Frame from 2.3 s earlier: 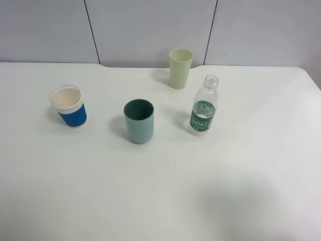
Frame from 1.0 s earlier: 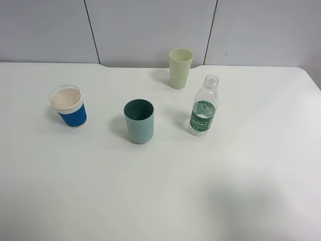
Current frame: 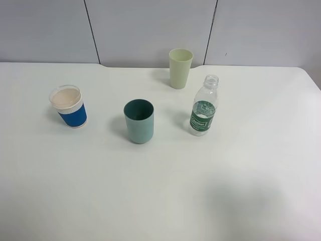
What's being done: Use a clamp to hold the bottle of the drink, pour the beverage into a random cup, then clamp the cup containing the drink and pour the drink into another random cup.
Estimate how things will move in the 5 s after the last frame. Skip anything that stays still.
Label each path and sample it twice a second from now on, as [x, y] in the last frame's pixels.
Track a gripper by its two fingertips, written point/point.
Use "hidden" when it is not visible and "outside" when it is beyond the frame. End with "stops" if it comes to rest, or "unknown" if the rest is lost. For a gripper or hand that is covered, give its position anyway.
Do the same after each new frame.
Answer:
black robot gripper: outside outside outside outside outside outside outside outside [36, 148]/[11, 130] [65, 149]/[38, 127] [94, 150]/[65, 123]

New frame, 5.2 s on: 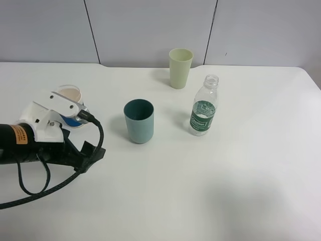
teal plastic cup: [139, 121] [139, 121] [139, 121] [139, 121] [139, 121] [138, 120] [137, 119] [119, 125] [96, 125] [86, 113] [87, 89]
black robot gripper: [105, 150]/[76, 122] [122, 139]/[91, 111] [134, 137]/[103, 111] [146, 134]/[115, 110] [155, 132]/[124, 109] [154, 131]/[124, 112] [153, 131]/[125, 114] [135, 137]/[106, 119] [115, 137]/[85, 120] [107, 125]/[74, 110] [111, 100]/[76, 89]

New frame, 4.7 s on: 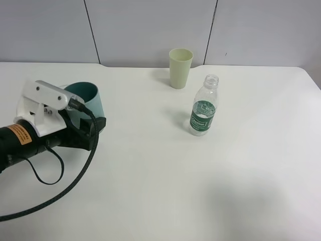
teal plastic cup: [85, 107] [81, 77] [51, 52] [21, 53] [16, 57] [20, 57] [23, 49] [30, 54] [21, 56] [24, 59] [26, 62]
black robot gripper: [106, 119]/[73, 105] [105, 88]/[69, 78] [80, 62]/[40, 54] [50, 63]/[10, 51] [44, 68]/[6, 54] [45, 70]/[8, 53] [47, 66]/[11, 46] [49, 74]/[16, 46] [39, 76]/[8, 46] [40, 80]/[10, 48] [41, 83]/[13, 49]

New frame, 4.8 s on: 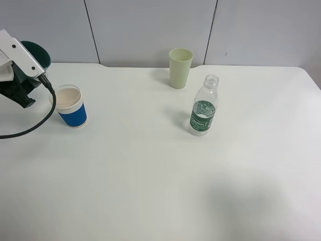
black robot gripper: [41, 82]/[13, 50] [40, 83]/[14, 48] [37, 82]/[16, 45] [35, 80]/[17, 40] [32, 80]/[20, 41] [31, 81]/[22, 42] [31, 81]/[22, 42] [30, 81]/[22, 42] [29, 81]/[22, 41] [26, 80]/[21, 40] [24, 79]/[21, 40]

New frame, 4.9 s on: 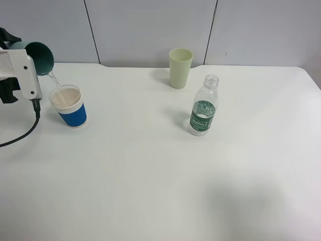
teal plastic cup: [28, 57] [29, 58] [30, 59] [32, 61] [34, 64] [36, 61] [37, 62] [35, 57] [44, 34] [71, 18] [78, 30]
black robot gripper: [25, 79]/[21, 40] [23, 78]/[22, 39] [20, 77]/[24, 39] [16, 76]/[26, 40] [14, 75]/[28, 42] [15, 71]/[32, 38] [15, 70]/[34, 38] [18, 69]/[31, 34] [41, 57]/[35, 17] [83, 42]/[58, 8] [98, 48]/[61, 23]

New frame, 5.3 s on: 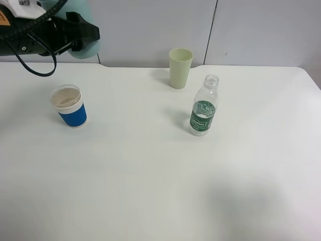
teal plastic cup: [73, 23] [88, 40] [103, 58] [118, 74] [132, 90] [138, 105] [139, 113] [139, 116] [138, 118] stops
black robot gripper: [99, 31]/[58, 24] [113, 48]/[76, 42] [126, 66]/[93, 59] [137, 84]/[106, 72] [149, 103]/[120, 85] [154, 118]/[126, 99] [153, 127]/[126, 107] [152, 130]/[126, 109] [151, 132]/[125, 110] [153, 132]/[122, 104] [148, 115]/[119, 90]

